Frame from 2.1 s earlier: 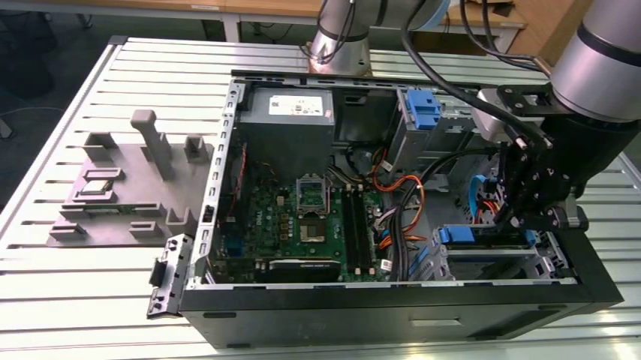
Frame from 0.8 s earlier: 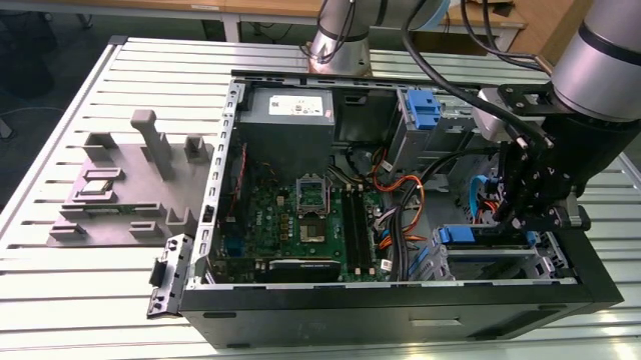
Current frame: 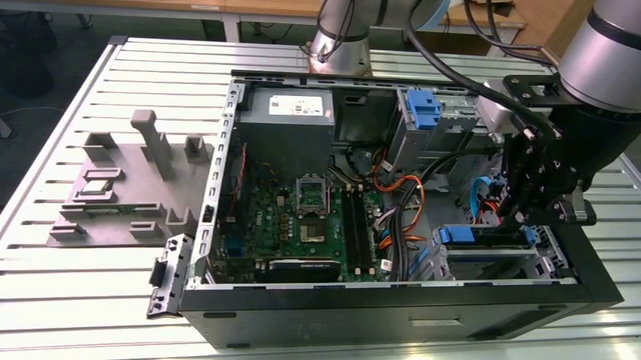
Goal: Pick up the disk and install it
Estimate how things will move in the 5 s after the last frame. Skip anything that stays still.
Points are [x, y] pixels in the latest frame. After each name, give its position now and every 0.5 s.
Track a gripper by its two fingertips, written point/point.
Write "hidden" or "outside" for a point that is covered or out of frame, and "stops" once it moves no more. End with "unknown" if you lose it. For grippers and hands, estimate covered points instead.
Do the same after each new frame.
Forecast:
robot gripper: [502, 228]/[498, 216] [502, 227]/[498, 215] [503, 226]/[498, 215] [503, 225]/[499, 214] [502, 225]/[498, 214] [499, 225]/[496, 214] [501, 221]/[498, 210] [503, 216]/[500, 206] [504, 212]/[501, 202] [504, 208]/[501, 198] [502, 203]/[499, 193]

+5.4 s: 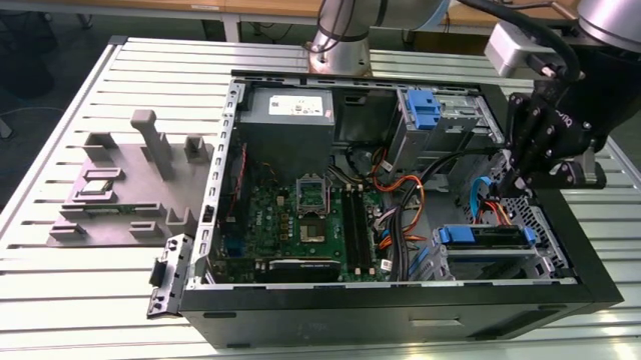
robot gripper: [501, 198]/[497, 188] [496, 197]/[492, 187] [493, 196]/[490, 186] [492, 196]/[489, 187] [492, 197]/[489, 187] [492, 197]/[489, 188] [491, 201]/[488, 193] [489, 206]/[486, 198] [487, 210]/[484, 202] [487, 214]/[484, 206] [487, 216]/[484, 208]

